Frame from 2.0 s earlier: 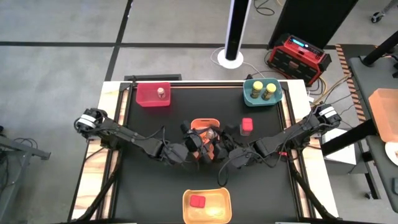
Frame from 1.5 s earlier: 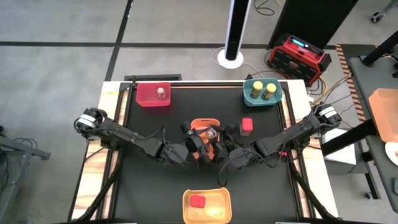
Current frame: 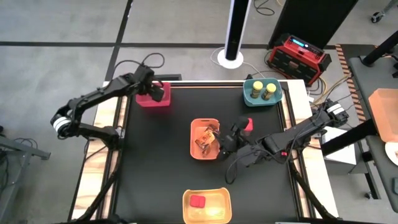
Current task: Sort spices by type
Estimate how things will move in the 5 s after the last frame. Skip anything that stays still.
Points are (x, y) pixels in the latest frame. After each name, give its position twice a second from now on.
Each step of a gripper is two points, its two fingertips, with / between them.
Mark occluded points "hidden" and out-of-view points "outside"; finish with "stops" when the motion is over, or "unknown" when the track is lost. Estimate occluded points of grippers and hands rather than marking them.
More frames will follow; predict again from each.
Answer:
left gripper: (158, 90)/(157, 95) (155, 91)/(155, 96) (154, 91)/(154, 97) (154, 92)/(154, 98) (154, 91)/(154, 99) (155, 88)/(155, 98) (156, 92)/(155, 104) (161, 116)/(164, 127) (168, 138)/(167, 151) (170, 142)/(168, 155) (170, 140)/(168, 155)
right gripper: (213, 131)/(217, 146) (213, 131)/(217, 146) (213, 131)/(217, 146) (213, 131)/(217, 146) (213, 131)/(217, 146) (212, 127)/(213, 143) (210, 128)/(214, 143) (214, 148)/(218, 162) (233, 139)/(232, 155) (238, 131)/(243, 139) (238, 126)/(252, 126)

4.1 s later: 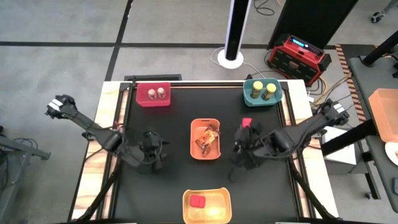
red-lidded spice container: (246, 126) (246, 126) (246, 126) (246, 126) (246, 126) (245, 125) (244, 121) (236, 140) (225, 166) (215, 191) hidden
right gripper: (238, 136)/(235, 152) (239, 130)/(246, 136) (238, 126)/(253, 125) (237, 127)/(254, 124) (239, 130)/(253, 125) (240, 129)/(251, 124) (238, 125)/(250, 120) (231, 142)/(241, 141) (221, 164)/(230, 169) (212, 186)/(218, 197) (213, 190)/(219, 200)

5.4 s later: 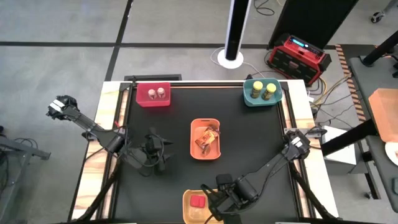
left gripper: (173, 142)/(172, 156) (173, 142)/(171, 156) (173, 142)/(171, 156) (173, 142)/(171, 156) (173, 142)/(171, 156) (173, 142)/(171, 156) (177, 157)/(173, 169) (181, 172)/(175, 183) (183, 184)/(177, 194) stops
right gripper: (213, 193)/(219, 203) (213, 193)/(219, 203) (213, 193)/(219, 203) (213, 193)/(219, 203) (213, 193)/(219, 204) (213, 192)/(220, 205) (210, 197)/(220, 205) (208, 202)/(221, 206) (206, 205)/(221, 206) (203, 203)/(216, 204) (201, 201)/(212, 203)

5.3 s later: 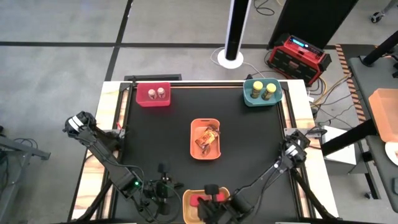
left gripper: (183, 184)/(177, 194) (183, 184)/(177, 194) (183, 183)/(177, 194) (183, 183)/(177, 194) (181, 163)/(176, 170) (178, 143)/(176, 146) (171, 128)/(171, 130) (157, 122)/(157, 124) (157, 124)/(157, 126) (160, 126)/(160, 128) (162, 127)/(162, 129)
right gripper: (199, 199)/(209, 202) (199, 198)/(209, 202) (200, 197)/(209, 201) (203, 203)/(213, 205) (207, 183)/(213, 185) (211, 163)/(213, 165) (226, 145)/(228, 148) (259, 129)/(264, 135) (268, 121)/(270, 126) (261, 119)/(264, 124) (261, 122)/(264, 126)

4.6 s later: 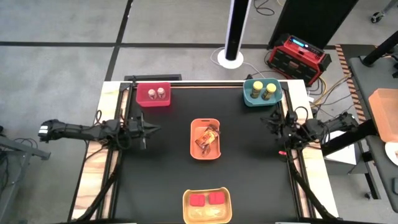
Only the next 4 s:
right gripper: (260, 119)/(263, 123) (261, 123)/(264, 126) (254, 131)/(254, 133) (252, 131)/(252, 132) stops

